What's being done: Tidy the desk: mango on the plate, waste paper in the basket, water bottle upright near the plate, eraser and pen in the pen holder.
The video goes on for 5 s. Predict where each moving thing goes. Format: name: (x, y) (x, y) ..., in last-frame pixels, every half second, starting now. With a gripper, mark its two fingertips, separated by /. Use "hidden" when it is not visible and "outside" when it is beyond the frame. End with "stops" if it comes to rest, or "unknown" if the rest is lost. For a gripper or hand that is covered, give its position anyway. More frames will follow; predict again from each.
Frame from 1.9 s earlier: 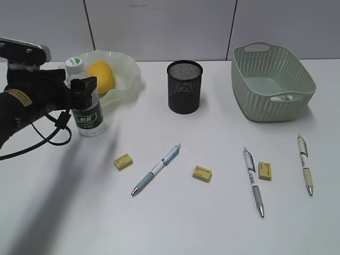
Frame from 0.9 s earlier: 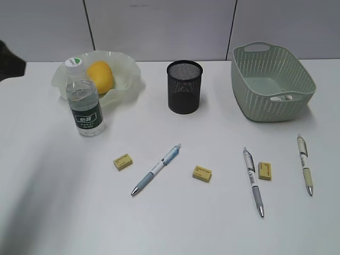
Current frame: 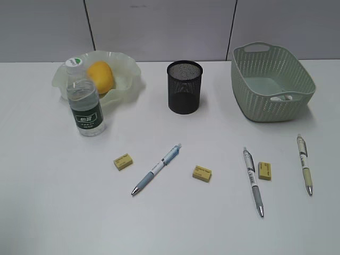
robot's right gripper: outside outside outside outside outside outside outside outside outside (319, 158)/outside (302, 162)/(331, 166)

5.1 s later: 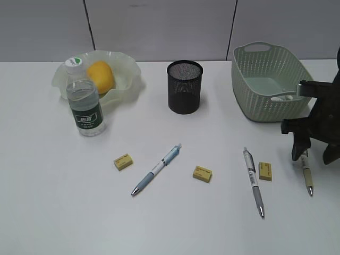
beige pen: (305, 165) (305, 165) (305, 165) (305, 165) (305, 165) (305, 166) (307, 162) (315, 143) (279, 137) (260, 102) (247, 25)
robot's right gripper: (299, 158)/(328, 162) (297, 156)/(325, 160) (296, 166)/(319, 169) (303, 169)/(319, 170) (303, 167)/(318, 169) (304, 170)/(315, 172) (311, 176)/(317, 176) (328, 150)/(335, 150) (280, 143)/(286, 142) (260, 114)/(266, 113) (245, 25)/(251, 25)

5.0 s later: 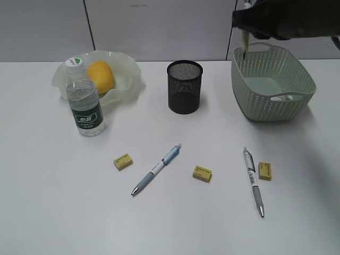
beige pen: (246, 18) (214, 10) (191, 20) (177, 43) (178, 60) (180, 76) stops
robot's right gripper: (244, 20)/(250, 20) (212, 18)/(218, 17) (188, 31)/(193, 30) (176, 51)/(180, 49) (178, 57)/(182, 56) (173, 61)/(187, 56) (193, 41)/(212, 36) (239, 15)/(254, 14) (309, 22)/(325, 21) (324, 39)/(339, 40) outside

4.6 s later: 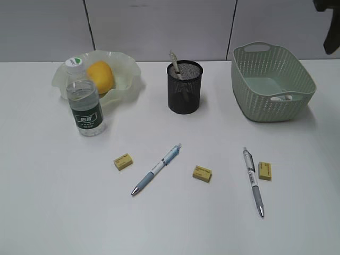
robot's right gripper: (331, 47)/outside outside outside stops

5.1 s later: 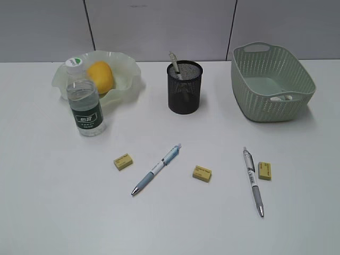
robot's left gripper: outside outside outside outside outside (40, 157)/(64, 166) (128, 141)/(144, 152) (152, 156)/(165, 168) (152, 166)/(163, 177) (154, 169)/(158, 173) (158, 171)/(162, 174)

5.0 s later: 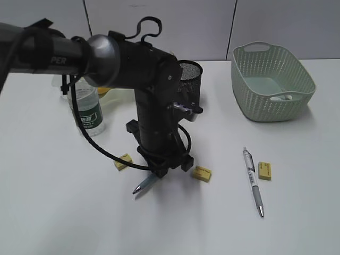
blue and white pen: (160, 172) (166, 137) (178, 87) (186, 20) (182, 16) (183, 32) (184, 49) (185, 63) (186, 76) stops
robot's left gripper: (159, 170)/(162, 173) (164, 134)/(168, 136) (176, 100)/(181, 101) (188, 16)/(193, 16) (182, 16)/(186, 16) (188, 51)/(192, 51) (187, 61)/(191, 62) (180, 61)/(195, 64) (175, 54)/(192, 58) (136, 42)/(159, 44) (104, 72)/(130, 75)

